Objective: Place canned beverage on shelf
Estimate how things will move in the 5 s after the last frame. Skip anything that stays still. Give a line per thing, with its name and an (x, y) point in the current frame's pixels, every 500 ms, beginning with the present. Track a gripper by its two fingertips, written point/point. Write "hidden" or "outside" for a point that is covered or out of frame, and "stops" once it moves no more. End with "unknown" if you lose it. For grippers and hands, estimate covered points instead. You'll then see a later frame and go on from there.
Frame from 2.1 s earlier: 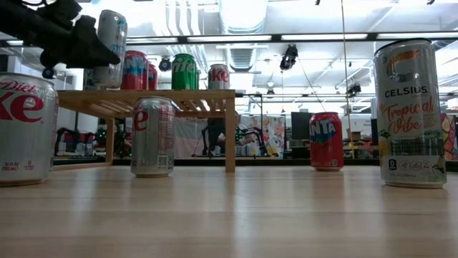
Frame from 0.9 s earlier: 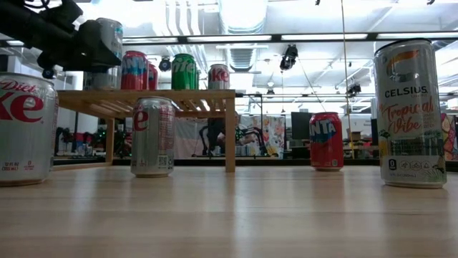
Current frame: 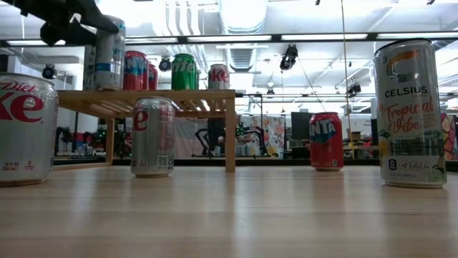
robot's left gripper: (106, 42)/(118, 32) (109, 35)/(119, 28) (112, 37)/(123, 34) (109, 39)/(120, 38) (108, 42)/(120, 42) (107, 28)/(119, 24) (117, 19)/(122, 12) (121, 18)/(122, 17) (118, 20)/(119, 19) (117, 16)/(119, 15) (115, 12)/(117, 11)

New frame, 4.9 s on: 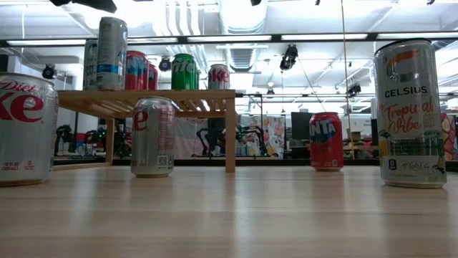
robot's left gripper: (116, 13)/(117, 12) (122, 13)/(122, 13) (92, 35)/(92, 35) (97, 41)/(97, 41) (98, 45)/(98, 45) (100, 43)/(100, 43) (100, 43)/(100, 43) (99, 43)/(99, 43) (94, 41)/(94, 41) (117, 0)/(117, 0) outside
robot's right gripper: outside (180, 1)/(181, 2) (151, 26)/(152, 27) (138, 39)/(139, 39) (135, 30)/(136, 31) (135, 32)/(136, 32) (131, 33)/(132, 33) (128, 40)/(129, 40) (130, 38)/(131, 38) (177, 2)/(177, 2) outside

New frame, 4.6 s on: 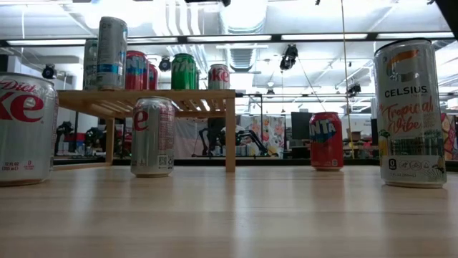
robot's left gripper: outside outside (119, 7)/(119, 7) (116, 12)/(116, 12) (112, 11)/(112, 11) (112, 20)/(112, 20) (108, 17)/(108, 17) (107, 17)/(107, 17) (108, 17)/(108, 17) outside (112, 16)/(112, 16)

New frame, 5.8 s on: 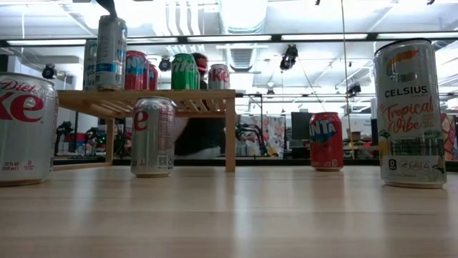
silver and blue Celsius can: (111, 52) (111, 53) (110, 54) (110, 54) (111, 54) (113, 54) (104, 54) (100, 54) stops
robot's left gripper: (114, 17)/(114, 17) (114, 18)/(114, 18) (108, 25)/(108, 25) (130, 10)/(130, 10) (123, 24)/(123, 24) (121, 23)/(121, 23) (109, 22)/(109, 22) (104, 21)/(104, 21) (106, 21)/(106, 21) (126, 6)/(126, 6) (122, 29)/(122, 29)

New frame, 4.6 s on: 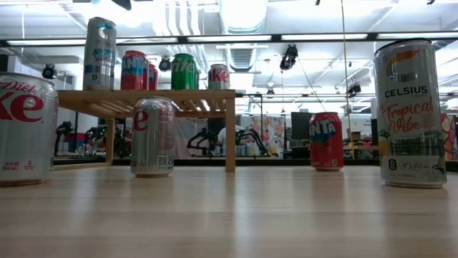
robot's left gripper: (128, 12)/(128, 12) (123, 29)/(123, 29) (122, 28)/(122, 28) (119, 25)/(119, 25) (111, 26)/(111, 26) (104, 29)/(104, 29) (102, 28)/(102, 28) (103, 28)/(103, 28) (102, 28)/(102, 28) (121, 15)/(121, 15) outside
robot's right gripper: outside outside outside outside outside outside outside outside outside (213, 11)/(213, 12) (182, 23)/(182, 24)

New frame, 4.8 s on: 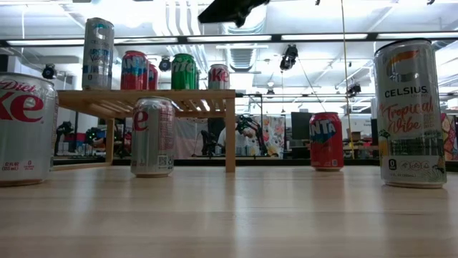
robot's left gripper: outside outside (99, 50)/(99, 50) (103, 54)/(103, 54) (105, 58)/(105, 58) (105, 59)/(105, 59) (102, 60)/(102, 60) (98, 64)/(98, 64) (112, 48)/(112, 48) (113, 46)/(113, 46) (112, 50)/(112, 50)
robot's right gripper: (197, 21)/(198, 22) (168, 27)/(169, 28) (170, 31)/(171, 31) (172, 33)/(172, 34) (173, 35)/(174, 36) (173, 36)/(174, 37) (174, 39)/(174, 39) (174, 41)/(175, 41) stops

